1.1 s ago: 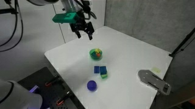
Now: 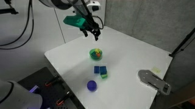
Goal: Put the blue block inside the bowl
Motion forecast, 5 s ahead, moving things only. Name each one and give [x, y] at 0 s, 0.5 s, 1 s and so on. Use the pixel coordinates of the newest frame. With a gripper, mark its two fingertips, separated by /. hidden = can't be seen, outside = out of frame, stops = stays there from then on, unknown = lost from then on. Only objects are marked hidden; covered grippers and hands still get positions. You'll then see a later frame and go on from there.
dark blue block: [103, 70] [103, 70] [103, 70] [103, 70] [103, 70] [103, 70] [103, 70] [103, 70] [104, 65] [99, 57] [95, 48]
gripper: [96, 40]/[87, 37] [102, 46]/[94, 41] [106, 56]/[100, 49] [105, 64]/[102, 56] [105, 70]/[103, 62] [104, 73]/[103, 64] [104, 75]/[103, 66] [104, 75]/[103, 68] [105, 68]/[104, 63] [103, 56]/[101, 52] [98, 47]/[95, 44]

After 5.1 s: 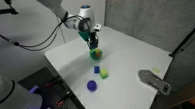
dark blue block: [94, 45] [91, 45] [91, 46] [92, 48] [92, 49] stops
gripper: [96, 46]/[94, 43] [92, 46]/[89, 43] [93, 47]/[90, 44] [93, 48]/[90, 46] [94, 50]/[91, 47] [94, 51]/[91, 48] [96, 50]/[91, 46] [102, 48]/[96, 43] [105, 50]/[98, 45] [101, 48]/[93, 43] [95, 44]/[86, 39]

